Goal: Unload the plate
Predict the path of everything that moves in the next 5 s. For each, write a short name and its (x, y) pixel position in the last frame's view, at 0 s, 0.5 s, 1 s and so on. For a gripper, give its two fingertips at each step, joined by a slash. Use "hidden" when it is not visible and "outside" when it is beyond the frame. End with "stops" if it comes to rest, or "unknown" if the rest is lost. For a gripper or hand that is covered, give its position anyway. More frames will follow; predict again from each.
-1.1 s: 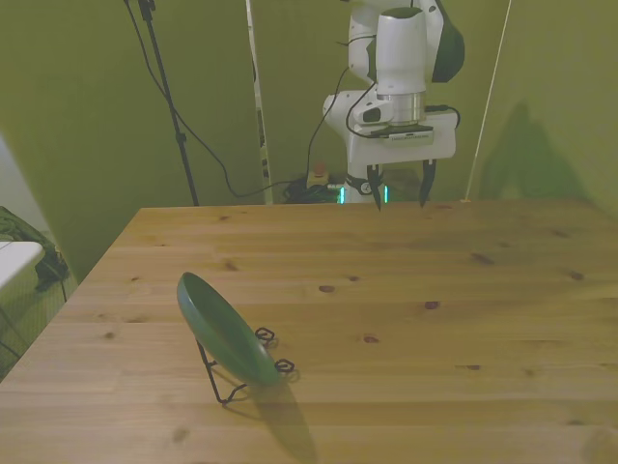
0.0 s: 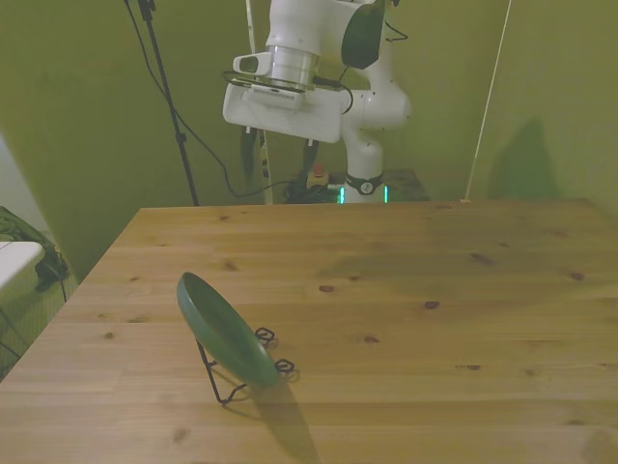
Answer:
gripper: (248, 181)/(291, 191) (186, 185)/(230, 202) (193, 203)/(240, 220) (167, 210)/(214, 230) (155, 243)/(204, 264) (164, 262)/(215, 284) (158, 271)/(207, 293) (160, 276)/(202, 296) (171, 281)/(194, 292) (182, 286)/(184, 287) (185, 281)/(185, 281)

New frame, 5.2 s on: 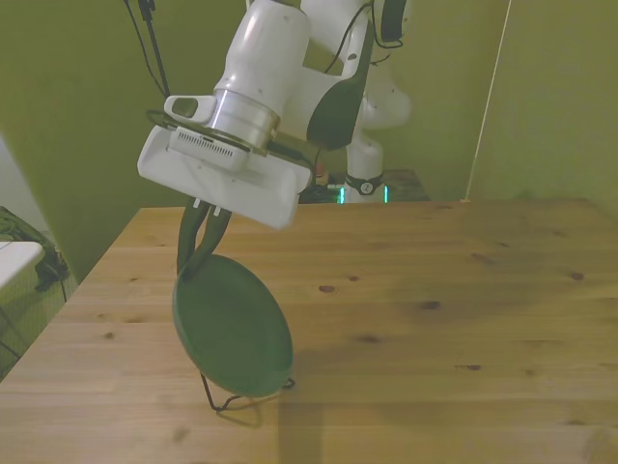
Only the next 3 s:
green plate: (233, 326) (341, 298) (435, 309) (439, 328) (429, 330) (423, 330) (421, 335)
gripper: (187, 272)/(187, 272) (273, 238)/(273, 238) (397, 280)/(397, 280) (381, 317)/(381, 317) (370, 317)/(370, 317) (363, 317)/(363, 317) (357, 284)/(380, 282)

